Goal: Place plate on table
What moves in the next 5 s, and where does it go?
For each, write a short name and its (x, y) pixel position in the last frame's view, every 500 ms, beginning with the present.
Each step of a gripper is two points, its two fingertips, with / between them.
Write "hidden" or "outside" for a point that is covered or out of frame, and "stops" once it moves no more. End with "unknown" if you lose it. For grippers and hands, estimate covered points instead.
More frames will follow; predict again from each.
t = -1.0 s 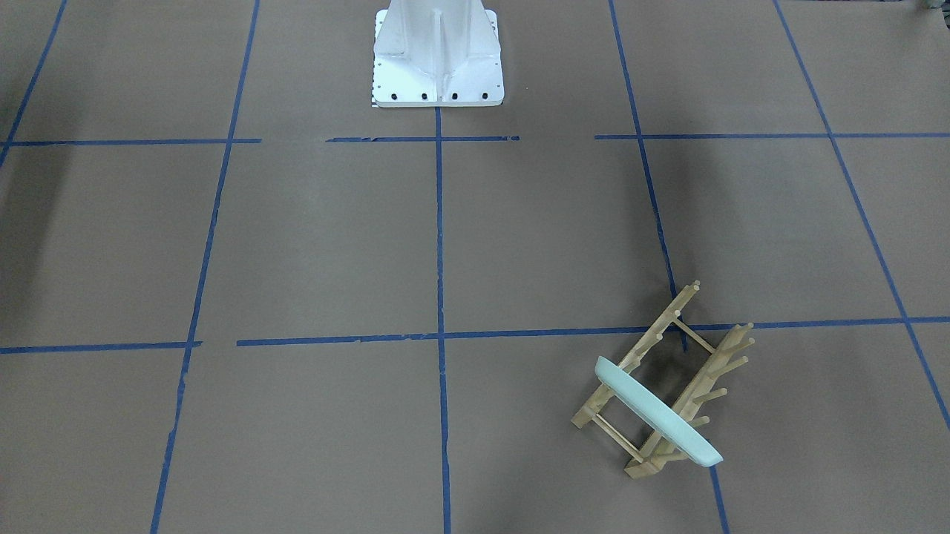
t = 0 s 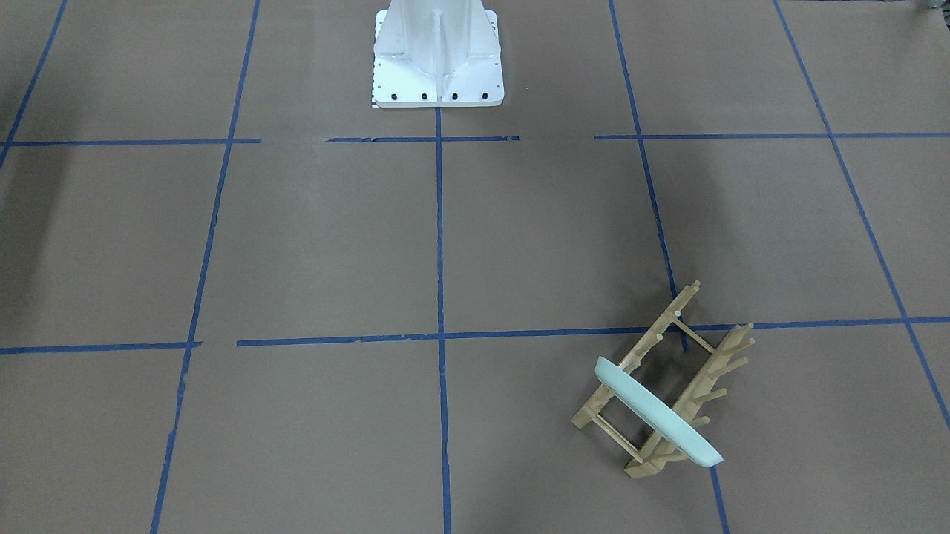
pale green plate: (658, 411) (658, 411) (658, 411) (658, 411) (658, 411) (659, 412) (672, 422) (720, 408) (697, 341) (664, 265) (633, 216)
robot's left gripper: outside (940, 288)/(897, 287) (806, 347)/(781, 359) (716, 387)/(706, 404) (668, 392)/(654, 409) (652, 413)/(641, 423) (665, 424)/(664, 425) (717, 405)/(717, 405) (757, 335)/(756, 335) (686, 223)/(684, 223) (565, 192)/(563, 192)

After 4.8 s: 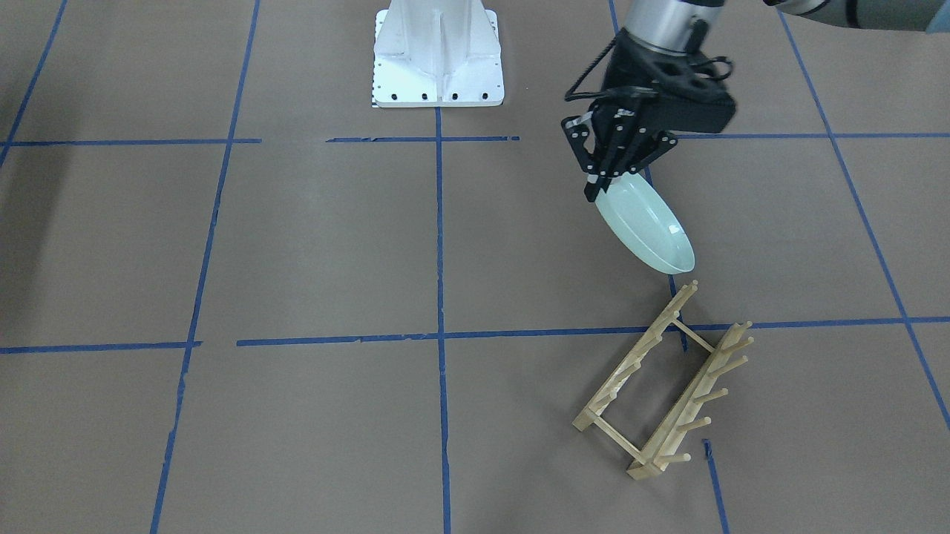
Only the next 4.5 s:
pale green plate: (644, 221) (616, 210) (589, 198) (576, 205) stops
robot's left gripper: (597, 200)/(594, 200) (546, 185)/(544, 185) (538, 190)/(537, 190) (530, 189)/(514, 189) (582, 199)/(524, 200) (788, 235)/(707, 231) outside outside outside outside

